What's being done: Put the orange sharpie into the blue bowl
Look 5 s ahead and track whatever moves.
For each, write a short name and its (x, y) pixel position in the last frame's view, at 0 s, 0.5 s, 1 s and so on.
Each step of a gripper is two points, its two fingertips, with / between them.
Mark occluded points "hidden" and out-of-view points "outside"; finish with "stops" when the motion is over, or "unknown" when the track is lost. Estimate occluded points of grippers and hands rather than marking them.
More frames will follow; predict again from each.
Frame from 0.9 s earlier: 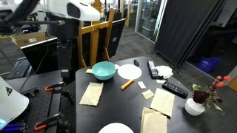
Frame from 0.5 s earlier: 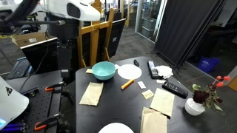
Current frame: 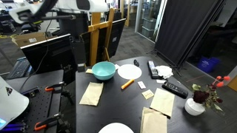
gripper: (83, 71)/(79, 59) (109, 57)/(103, 48) (121, 57)/(113, 49) (128, 64)/(118, 58) (132, 74)/(122, 68) (133, 80)/(121, 75) (131, 82)/(120, 77) (130, 84)/(119, 80) (131, 86)/(120, 81) (129, 86)/(125, 84) (130, 86)/(127, 84)

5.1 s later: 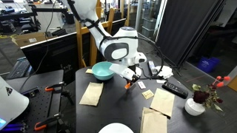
orange sharpie: (131, 83) (128, 69) (125, 56) (109, 48) (102, 50) (102, 53) (102, 59) (104, 65) (105, 73) stops
gripper: (131, 85)/(129, 84) (139, 74)/(136, 73) (128, 58)/(125, 58) (110, 49)/(108, 48) (102, 51)/(99, 50) (102, 55)/(100, 54) (102, 61)/(100, 60) (104, 66)/(102, 65) (108, 68)/(103, 66) (115, 64)/(105, 60) (120, 54)/(109, 50)

